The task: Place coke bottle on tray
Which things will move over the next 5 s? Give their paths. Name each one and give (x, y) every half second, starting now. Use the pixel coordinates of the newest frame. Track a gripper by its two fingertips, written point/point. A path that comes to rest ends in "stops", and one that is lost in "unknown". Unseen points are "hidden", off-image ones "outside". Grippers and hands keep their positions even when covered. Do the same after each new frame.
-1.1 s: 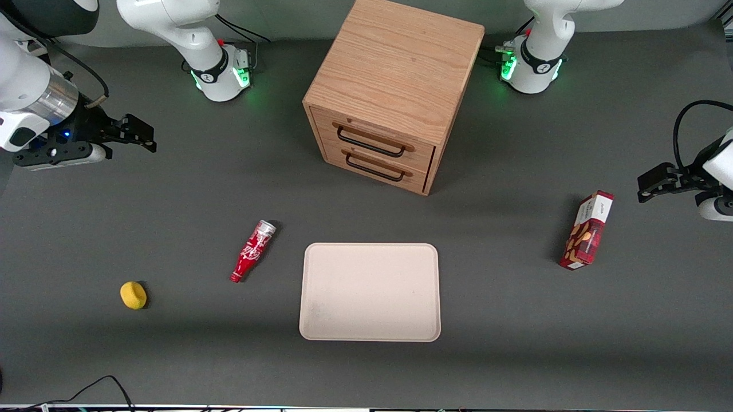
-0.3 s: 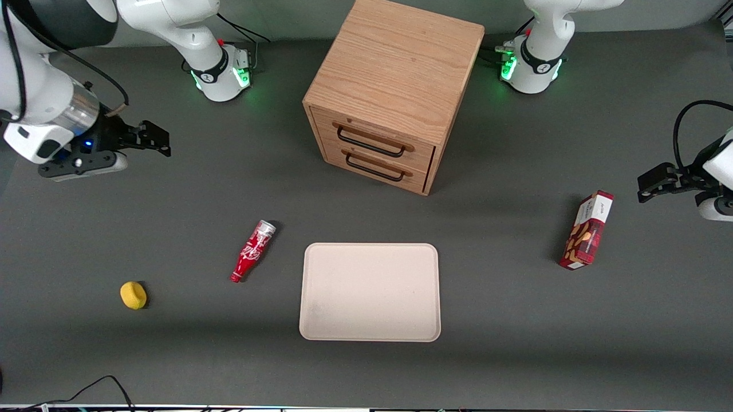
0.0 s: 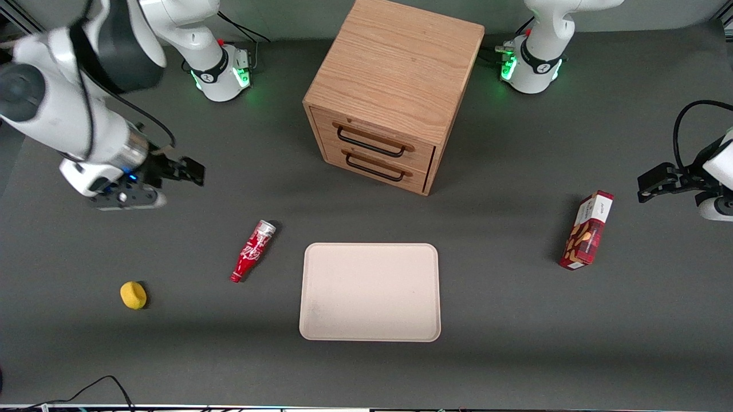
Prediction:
red coke bottle: (253, 250) (253, 250) (253, 250) (253, 250) (253, 250) (250, 250) (241, 246) (197, 210) (162, 186) (233, 229) (304, 273)
gripper: (162, 184)/(201, 182) (218, 223)/(250, 227) (233, 230)/(261, 237) (237, 236)/(264, 245) (241, 241)/(264, 251) (247, 245)/(261, 252) (238, 243)/(252, 251) (187, 199)/(206, 206) (152, 178)/(175, 185) (232, 231)/(254, 234) (300, 272)/(320, 273)

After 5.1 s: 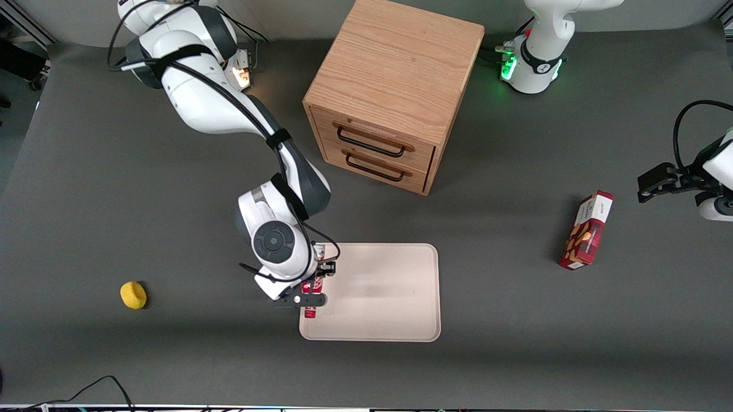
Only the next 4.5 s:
gripper: (303, 274)/(322, 274) (306, 284)/(324, 282) (306, 289)/(324, 287) (302, 290)/(328, 288) (299, 291)/(330, 289) (298, 292)/(330, 290) (270, 268)/(305, 268) (194, 203)/(234, 200) (112, 143)/(154, 138) (103, 135)/(145, 130)

